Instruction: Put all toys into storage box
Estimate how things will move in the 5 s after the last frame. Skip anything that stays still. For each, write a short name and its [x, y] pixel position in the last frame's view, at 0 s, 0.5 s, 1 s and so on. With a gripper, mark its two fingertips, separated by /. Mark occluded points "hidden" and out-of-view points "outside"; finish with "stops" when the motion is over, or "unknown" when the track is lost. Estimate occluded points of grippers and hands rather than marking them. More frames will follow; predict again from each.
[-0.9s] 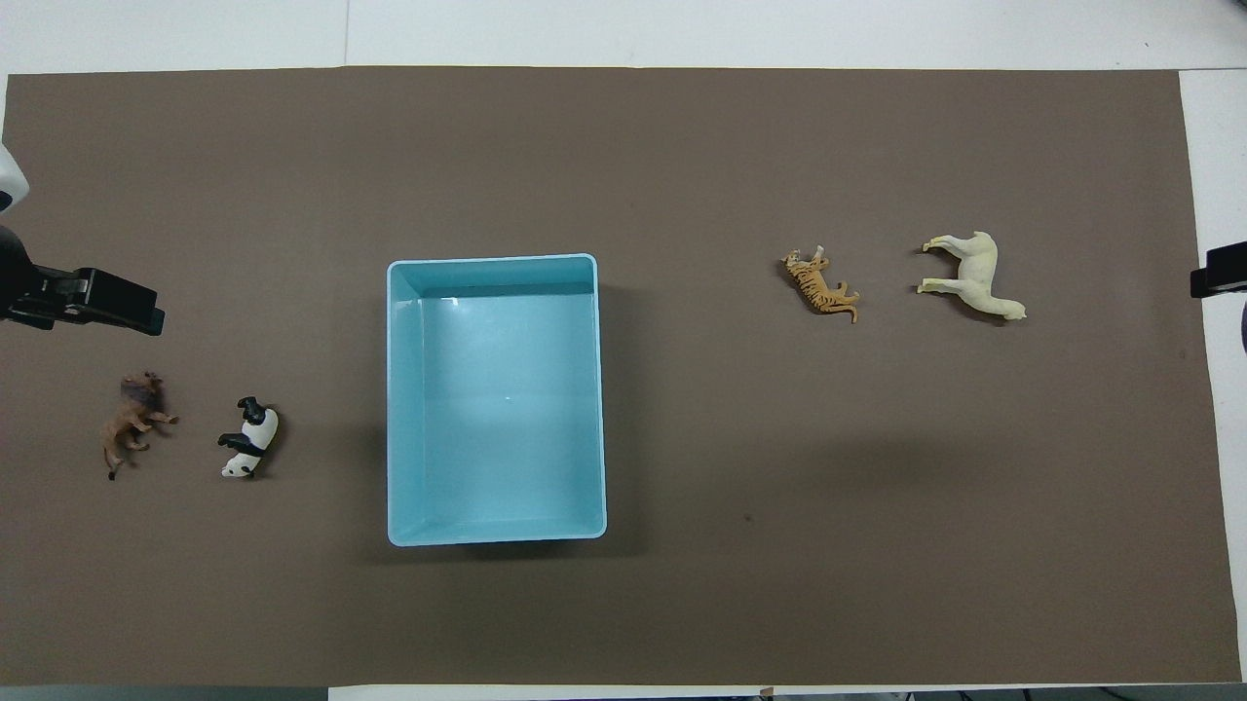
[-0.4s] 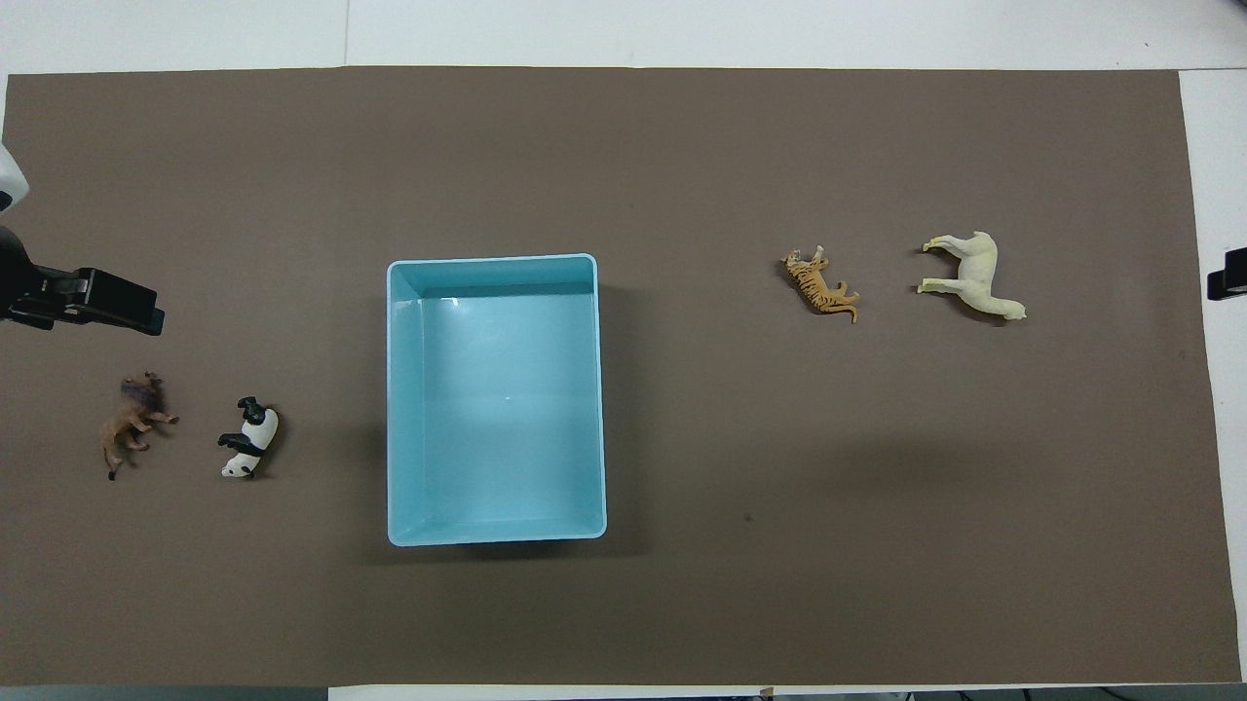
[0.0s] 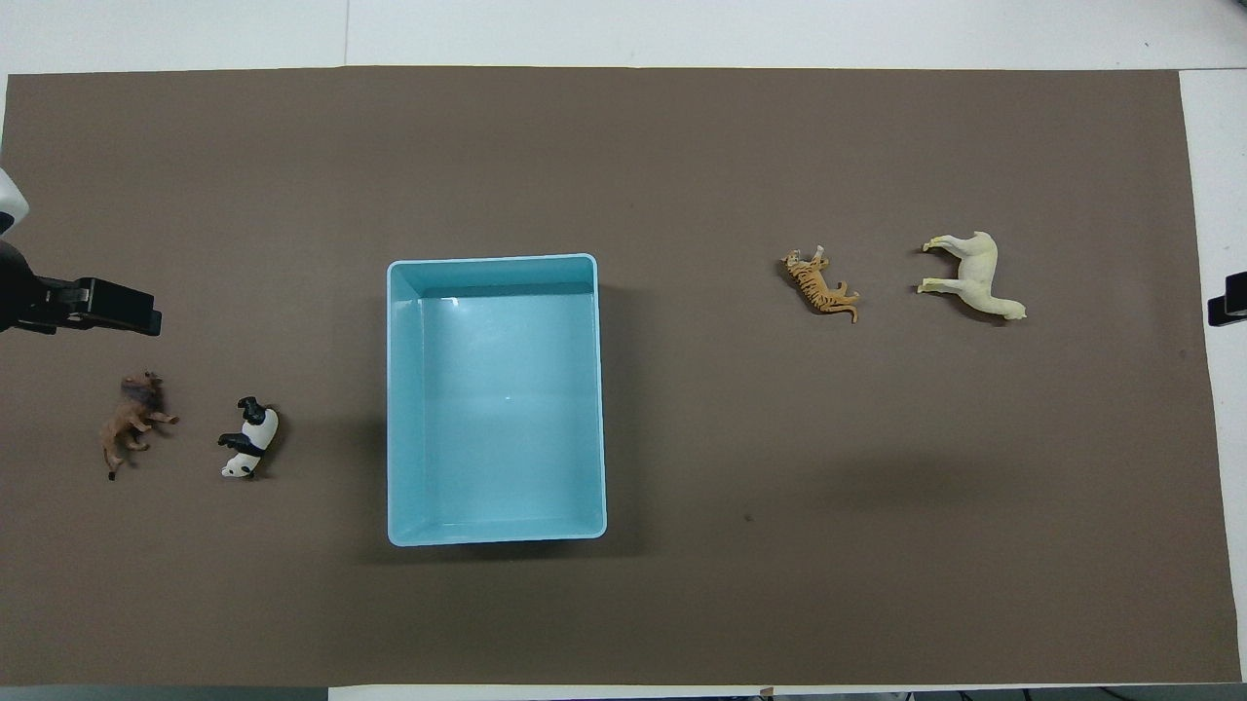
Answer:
black and white toy panda: [249, 438] [249, 438] [249, 438] [249, 438] [249, 438] [251, 427] [343, 362] [444, 374] [472, 416] [470, 426] hidden
orange toy tiger: [820, 284] [820, 284] [820, 284] [820, 284] [820, 284] [820, 284] [822, 281] [822, 283] [771, 273] hidden hidden
robot's left gripper: [149, 321]/[53, 321] [222, 376]/[142, 374] [260, 414]/[189, 411] [277, 434]/[209, 429] [281, 440]/[217, 435] [266, 431]/[226, 430] [322, 342]/[274, 354] [479, 372]/[437, 390] [441, 357]/[366, 391] [217, 328]/[132, 347] [142, 338]/[62, 350]
robot's right gripper: outside/[1219, 313] [1125, 278]/[1027, 288] [929, 228]/[859, 256] [834, 248]/[780, 291] [842, 262]/[791, 307] [841, 275]/[791, 317] [827, 285]/[806, 299] [826, 286]/[807, 299] [804, 278]/[781, 290] [589, 335]/[559, 344] [518, 379]/[478, 390]

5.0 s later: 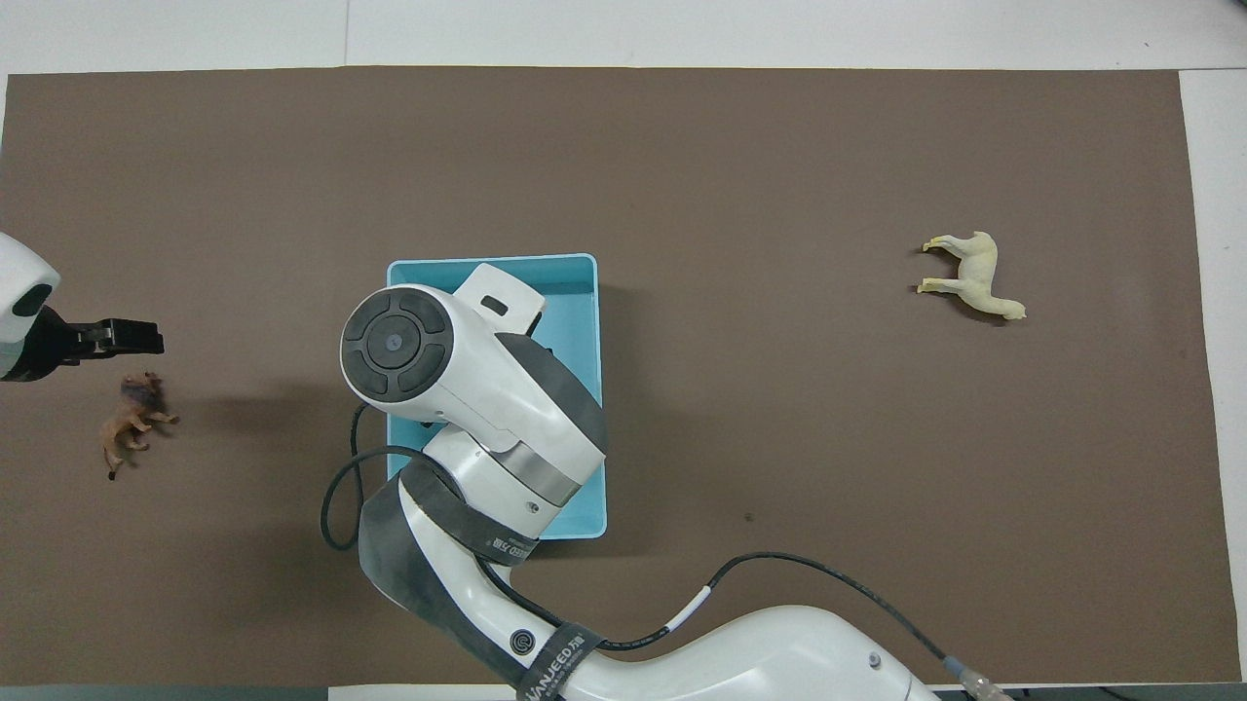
brown toy lion: [136, 421] [136, 421] [136, 421] [137, 417] [157, 387] [386, 354] [472, 382] [483, 388] [483, 388] hidden [483, 388]
cream toy llama: [972, 275] [972, 275] hidden [972, 275] [972, 275] [972, 275] [966, 273] [794, 307] [551, 354] hidden [487, 376]
robot's left gripper: [150, 341]/[71, 353] [143, 378]/[69, 380] [163, 383]/[93, 384] [165, 385]/[128, 386] [176, 344]/[144, 351] [405, 303]/[375, 320] [451, 310]/[392, 350] [239, 316]/[143, 344] [177, 327]/[74, 343] [178, 352]/[76, 363] [177, 343]/[74, 353]
robot's right gripper: [523, 378]/[477, 389] [675, 286]/[592, 311] [902, 246]/[823, 258] [1042, 250]/[966, 253] [1036, 258]/[964, 259] [1010, 265]/[943, 265] [979, 267]/[946, 266] [900, 257]/[867, 255] [564, 333]/[527, 332] [508, 374]/[467, 374] [629, 275]/[543, 258]

